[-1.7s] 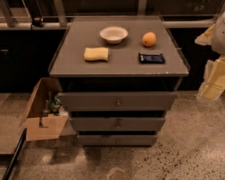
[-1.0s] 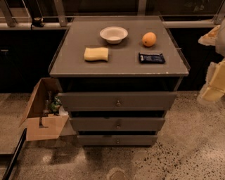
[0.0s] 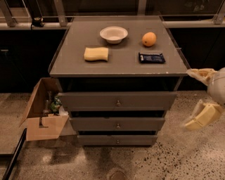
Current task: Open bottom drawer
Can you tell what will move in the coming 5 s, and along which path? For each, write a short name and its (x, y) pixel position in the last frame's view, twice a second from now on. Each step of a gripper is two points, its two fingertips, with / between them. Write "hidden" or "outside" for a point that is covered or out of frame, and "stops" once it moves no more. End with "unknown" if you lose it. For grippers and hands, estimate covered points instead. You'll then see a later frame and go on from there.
robot gripper with yellow fingers: (187, 72)/(182, 127) (180, 75)/(173, 129) (173, 79)/(163, 131) (166, 88)/(154, 133) (164, 91)/(151, 133) (161, 104)/(148, 143) (155, 114)/(147, 139) (150, 121)/(147, 129) (148, 126)/(148, 128) (147, 131)/(146, 133) (144, 138)/(143, 140)

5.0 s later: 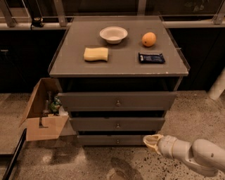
robot gripper with yellow fingers: (144, 138)/(143, 140) (143, 141)/(143, 143) (142, 143)/(142, 145) (141, 144)/(141, 146) (140, 142)/(140, 144) (140, 140)/(139, 142) (139, 140)/(139, 142) (138, 137)/(137, 139) (137, 135)/(136, 137) (137, 135)/(135, 136) (136, 133)/(135, 135)

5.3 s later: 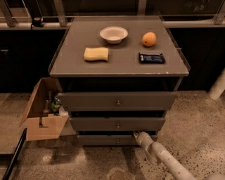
gray drawer with round knob: (117, 139) (117, 139) (117, 140) (117, 140) (117, 141) (117, 141) (117, 143) stops
robot gripper with yellow fingers: (135, 131)/(134, 133) (135, 131)/(134, 133) (135, 132)/(134, 133) (135, 132)/(134, 134) (135, 133)/(134, 134) (137, 134)/(135, 135) (139, 136)/(138, 138) (142, 144)/(141, 146) (141, 142)/(139, 144) (139, 140)/(138, 141) (138, 138)/(137, 139)

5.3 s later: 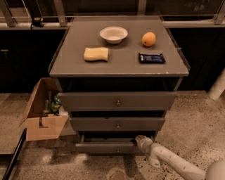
gray drawer with round knob: (117, 144) (117, 145) (117, 145) (117, 146) (117, 149) (117, 149) (117, 151) (117, 153) (117, 154) (117, 155) (117, 156)
robot gripper with yellow fingers: (137, 136)/(136, 138) (137, 138)/(135, 140) (137, 139)/(136, 141) (138, 141)/(136, 143) (141, 147)/(139, 148) (138, 146)/(137, 148) (137, 148)/(136, 150) (138, 152)/(137, 153) (137, 154)/(136, 156) (138, 155)/(136, 158) (142, 154)/(133, 162)

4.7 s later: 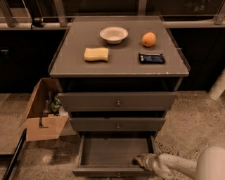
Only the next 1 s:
robot gripper with yellow fingers: (138, 156)/(135, 159) (144, 153)/(132, 163) (149, 151)/(129, 168)

